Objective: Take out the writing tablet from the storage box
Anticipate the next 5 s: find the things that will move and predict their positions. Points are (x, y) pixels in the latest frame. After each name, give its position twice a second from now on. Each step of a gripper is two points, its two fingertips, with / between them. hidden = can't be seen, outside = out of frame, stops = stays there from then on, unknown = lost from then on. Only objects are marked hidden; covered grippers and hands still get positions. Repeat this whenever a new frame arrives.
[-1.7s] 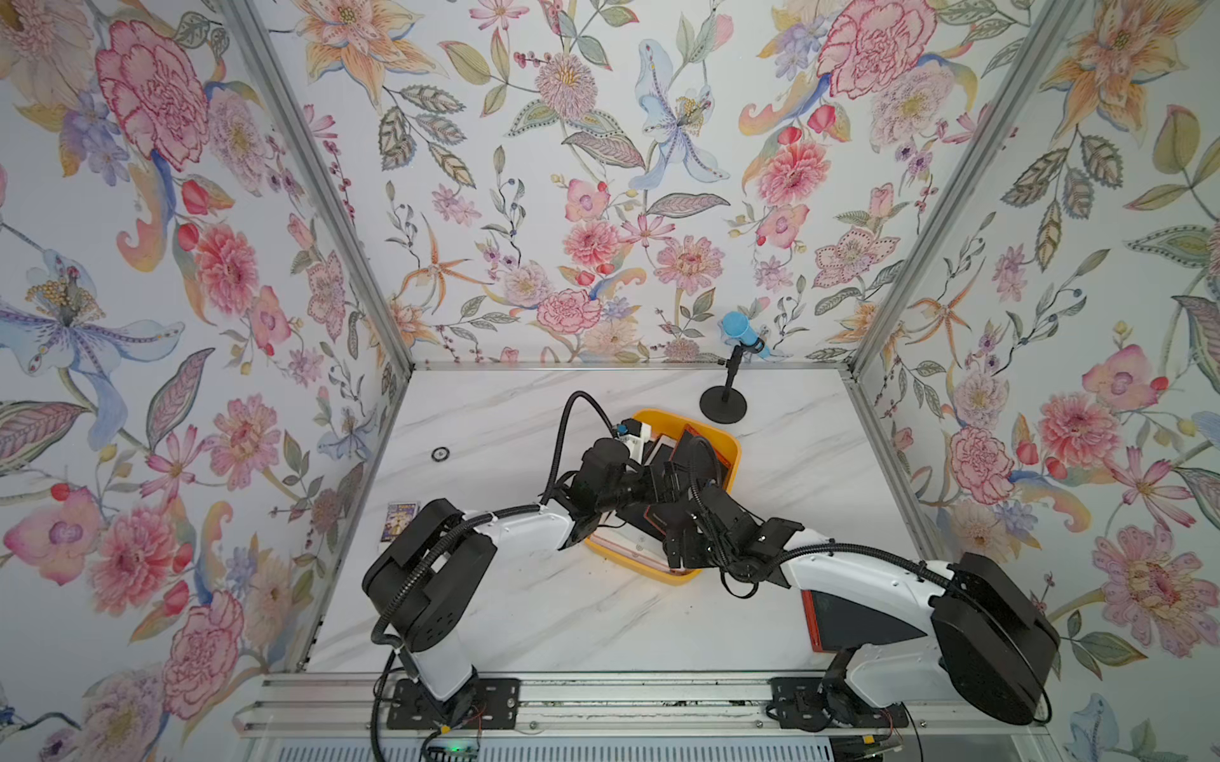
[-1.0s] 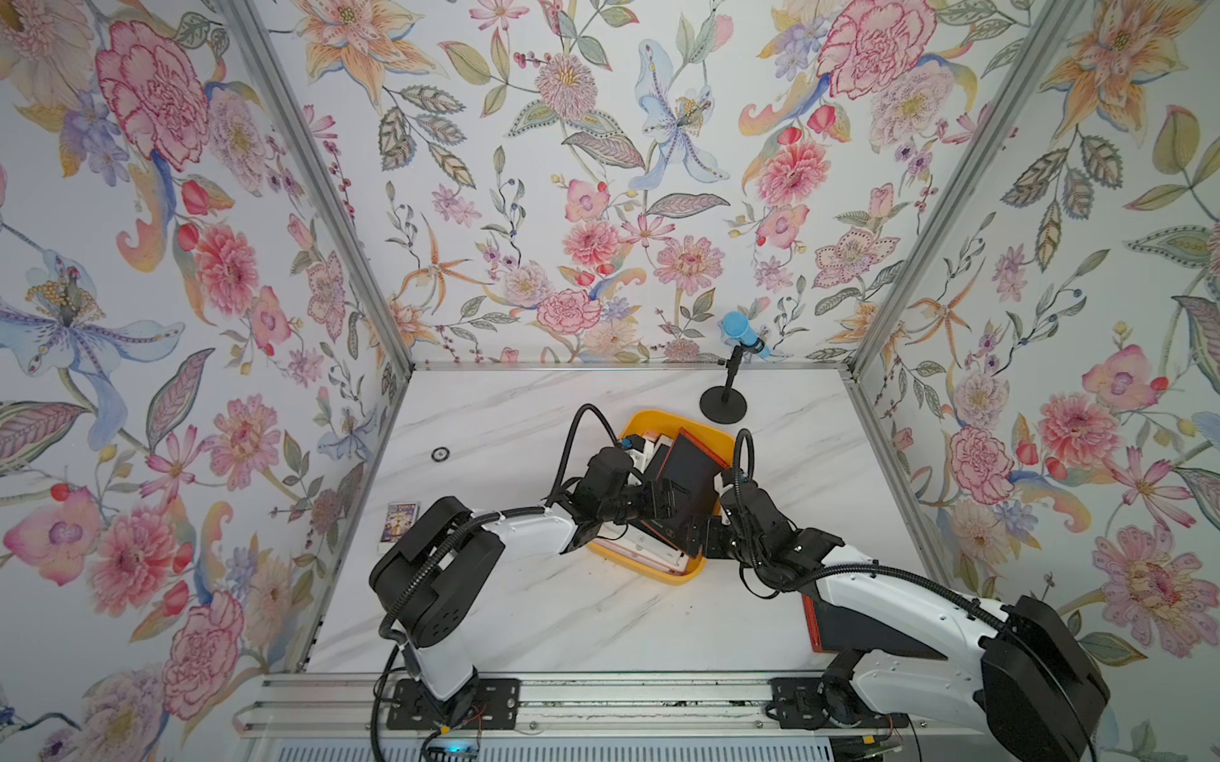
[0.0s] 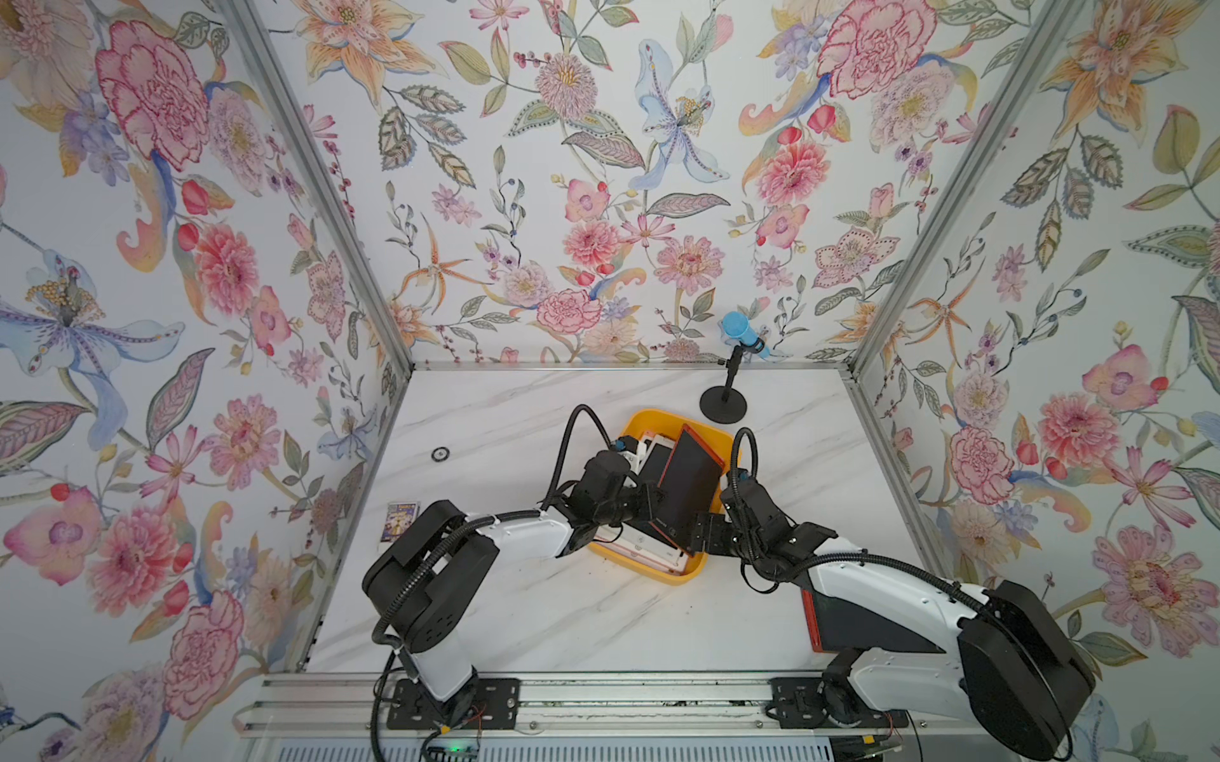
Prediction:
yellow storage box: (661, 495) (639, 489) (616, 484) (596, 480) stops
red-framed writing tablet: (682, 488) (647, 471) (612, 454) (586, 443) (581, 443) (599, 444) (643, 454) (673, 472) (684, 476) stops
white-framed writing tablet: (658, 497) (633, 492) (608, 487) (587, 483) stops
left gripper: (660, 495)/(656, 509) (626, 485)/(623, 498) (592, 475)/(590, 488) (568, 468)/(566, 481) (563, 467)/(561, 480) (574, 466)/(571, 479) (610, 472)/(605, 484) (637, 483)/(632, 492) (647, 483)/(641, 492) stops
right gripper: (700, 530)/(707, 547) (672, 522)/(680, 538) (644, 513)/(653, 529) (626, 510)/(635, 526) (632, 490)/(647, 515) (657, 468)/(685, 503) (687, 486)/(716, 519) (697, 488)/(718, 510) (702, 485)/(717, 501) (708, 484)/(720, 501) (712, 484)/(723, 501)

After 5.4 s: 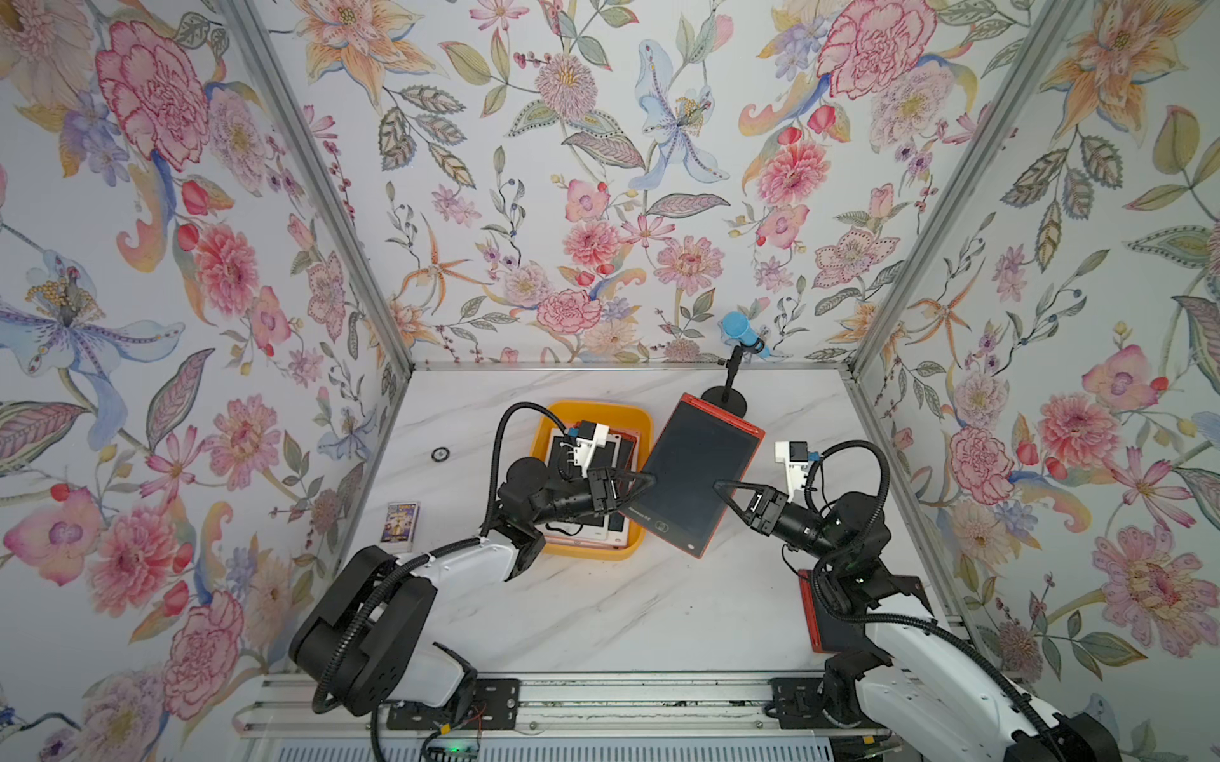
red-framed writing tablet: (694, 474) (712, 474) (729, 473) (747, 472) (753, 471) (756, 474) (764, 471) (777, 465) (798, 480) (827, 496) (839, 508)
left gripper: (656, 478)/(646, 491) (667, 488)/(660, 502) (677, 498)/(673, 512) (688, 509)/(686, 522) (714, 505)/(711, 517) (720, 499)/(715, 511) (732, 487)/(727, 499) (747, 471)/(744, 483) (766, 475)/(764, 487) (790, 480)/(787, 493) (796, 485)/(793, 501)
right gripper: (715, 484)/(724, 501) (739, 479)/(743, 498) (763, 474)/(762, 496) (787, 469)/(782, 493) (789, 475)/(783, 497) (787, 485)/(782, 501) (792, 474)/(788, 494) (804, 451)/(800, 480) (797, 447)/(796, 480) (781, 447)/(783, 483) (764, 443)/(763, 481)

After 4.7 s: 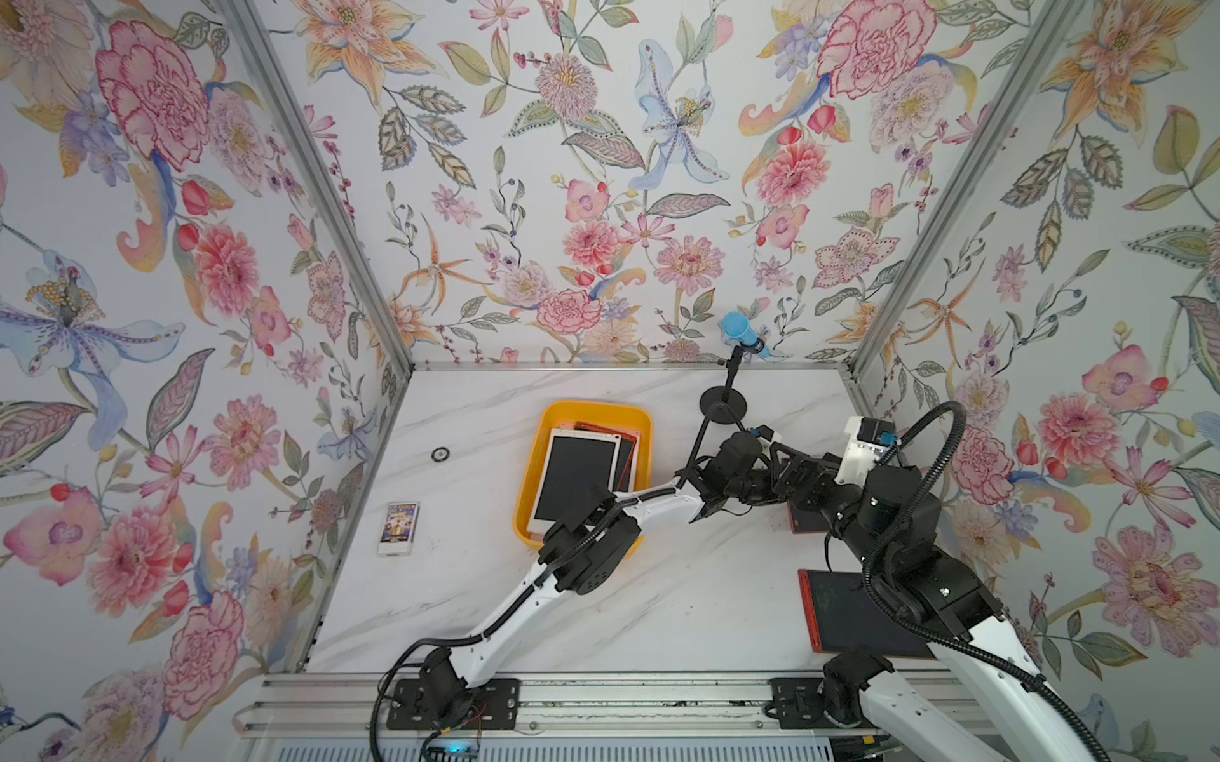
yellow storage box: (583, 478) (583, 478) (583, 478) (583, 478) (583, 478) (583, 478) (583, 478) (583, 478) (587, 478) (599, 491) (612, 505)
red-framed writing tablet: (839, 499) (840, 513) (841, 522) stops
white-framed writing tablet: (576, 482) (576, 482) (576, 482) (576, 482) (576, 482) (576, 482) (576, 482) (576, 482) (578, 482) (588, 496) (601, 510)
red-framed writing tablet: (597, 476) (597, 476) (597, 476) (597, 476) (597, 476) (597, 476) (597, 476) (597, 476) (599, 476) (607, 487) (617, 499)
left gripper: (801, 478)/(797, 493) (792, 489)/(790, 506) (787, 494)/(785, 514) (787, 494)/(785, 514) (789, 496)/(787, 515) (774, 497)/(770, 517) (736, 503)/(728, 522) (635, 495)/(629, 530) (578, 499)/(583, 535) (582, 505)/(586, 541) (591, 512)/(594, 546)
right gripper: (776, 446)/(778, 482) (756, 441)/(754, 481) (741, 437)/(737, 479) (738, 435)/(735, 477) (741, 434)/(737, 476) (749, 432)/(746, 474) (764, 427)/(761, 469) (675, 457)/(675, 488) (631, 476)/(635, 499) (638, 490)/(645, 513) (649, 506)/(658, 528)

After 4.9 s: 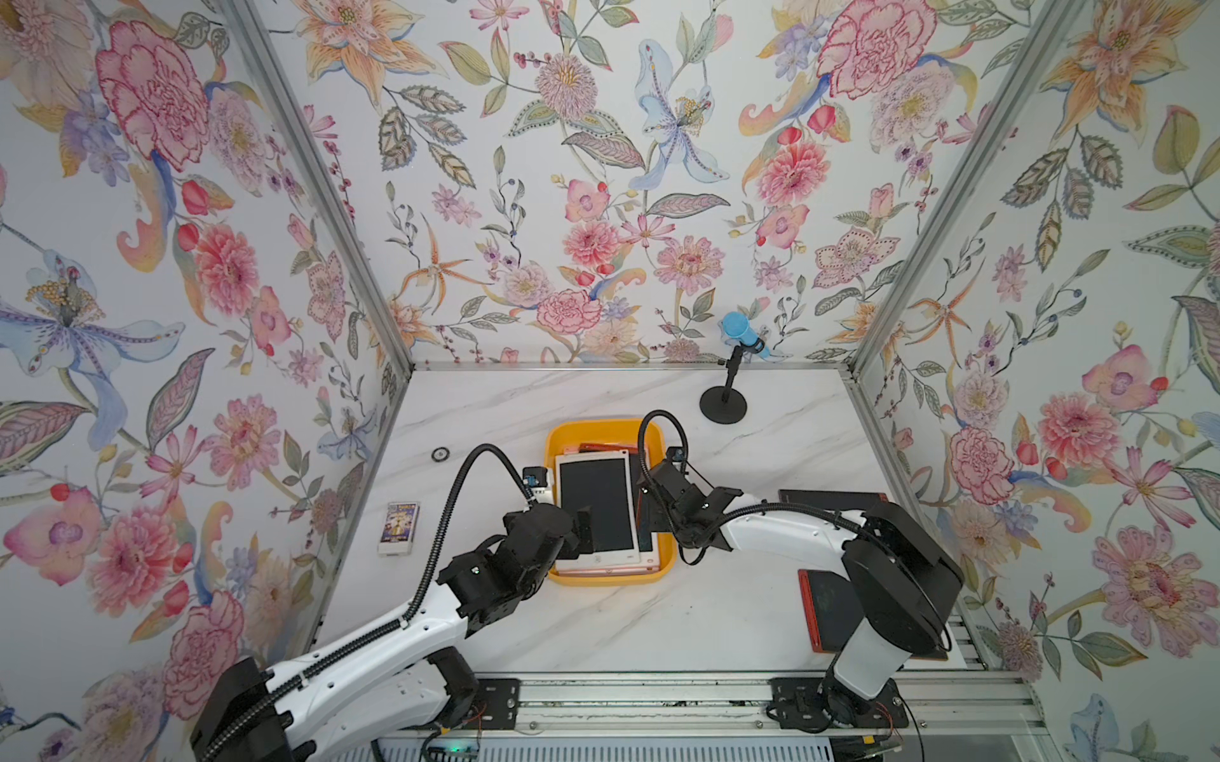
yellow storage box: (608, 501) (628, 518) (648, 536) (656, 543) (656, 543) (657, 543) (657, 544) stops
white-framed writing tablet: (597, 507) (616, 525) (635, 543) stops
red-framed writing tablet: (614, 495) (631, 513) (649, 530) stops
left gripper: (585, 511)/(589, 545) (614, 520)/(614, 549) (642, 530)/(640, 553) (664, 537)/(659, 557) (667, 533)/(662, 553) (659, 524)/(657, 545) (664, 519)/(661, 540) (671, 514)/(667, 537) (670, 514)/(666, 537) (666, 513)/(662, 535) (660, 511)/(656, 535)
right gripper: (644, 501)/(654, 524) (668, 526)/(677, 547) (692, 550)/(700, 570) (701, 560)/(709, 579) (703, 559)/(710, 578) (705, 558)/(713, 577) (704, 553)/(711, 572) (701, 547)/(709, 566) stops

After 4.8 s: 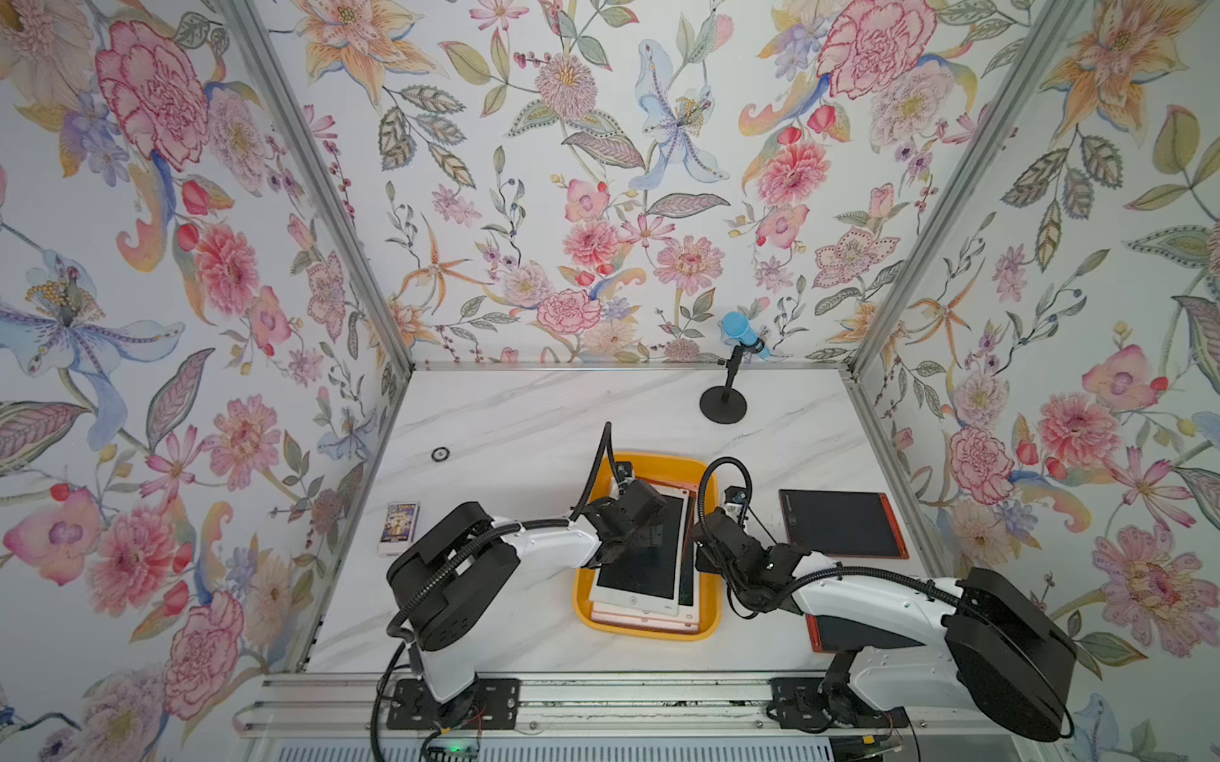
white-framed writing tablet: (639, 545) (645, 547) (651, 550) (652, 551) (652, 551) (652, 551) (652, 551) (652, 547) (655, 540) (659, 535) (646, 521)
left gripper: (661, 511)/(658, 533) (657, 512)/(654, 537) (653, 514)/(651, 540) (645, 527)/(642, 551) (651, 532)/(646, 555) (650, 531)/(645, 554) (648, 528)/(644, 551) (645, 523)/(641, 548) (660, 517)/(657, 541) (664, 517)/(660, 536) (642, 510)/(639, 527)

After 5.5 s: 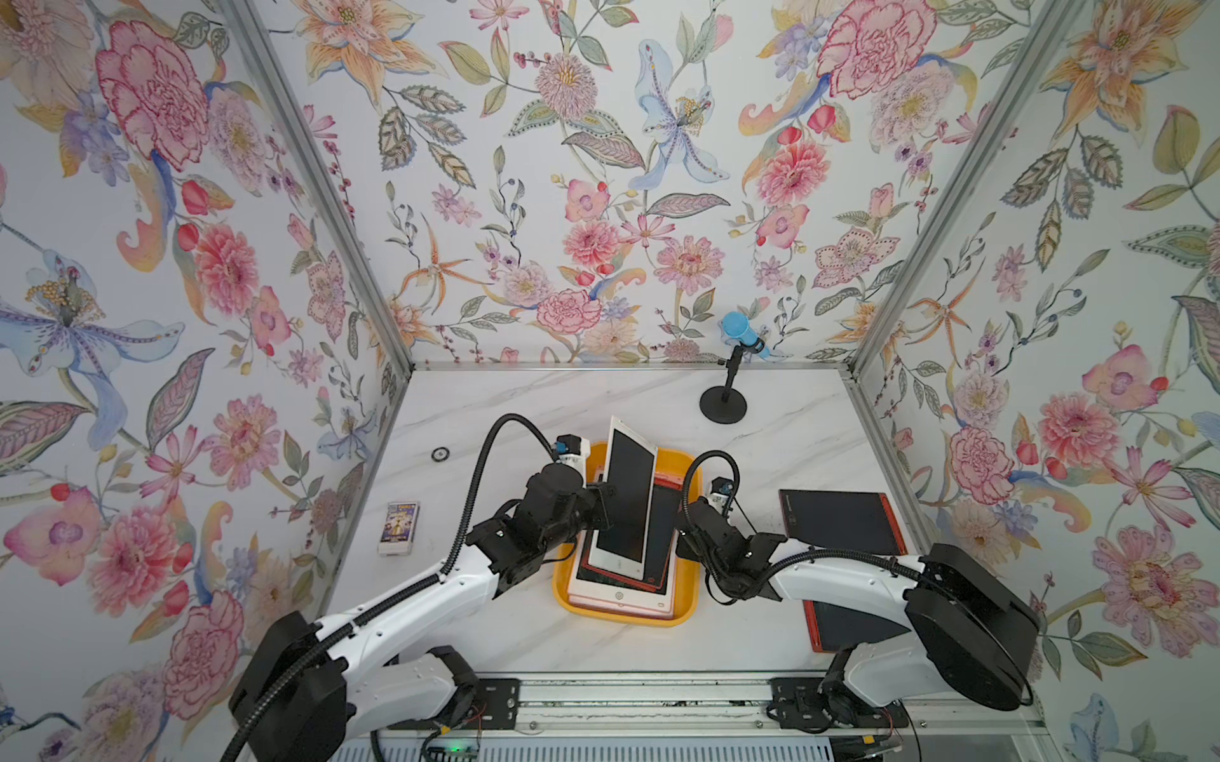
yellow storage box: (631, 531) (612, 488) (589, 477) stops
white-framed writing tablet: (623, 499) (568, 478) (560, 480) (595, 473) (641, 470) (654, 478) (662, 477) (680, 473) (717, 471) (717, 457) (724, 446)
red-framed writing tablet: (635, 533) (618, 488) (597, 476) stops
left gripper: (612, 495)/(610, 512) (549, 486)/(549, 503) (543, 492)/(542, 507) (577, 473)/(573, 487) (620, 461)/(613, 472) (630, 466)/(624, 475) (642, 456)/(631, 473) (640, 460)/(624, 486) (610, 501)/(602, 526) (654, 493)/(646, 509) (661, 485)/(653, 499)
right gripper: (679, 537)/(686, 556) (652, 484)/(658, 503) (640, 458)/(644, 483) (667, 455)/(679, 491) (685, 477)/(710, 512) (684, 477)/(701, 498) (687, 475)/(698, 489) (703, 474)/(711, 488) (740, 478)/(745, 495) (742, 467)/(743, 484) (746, 460)/(746, 478)

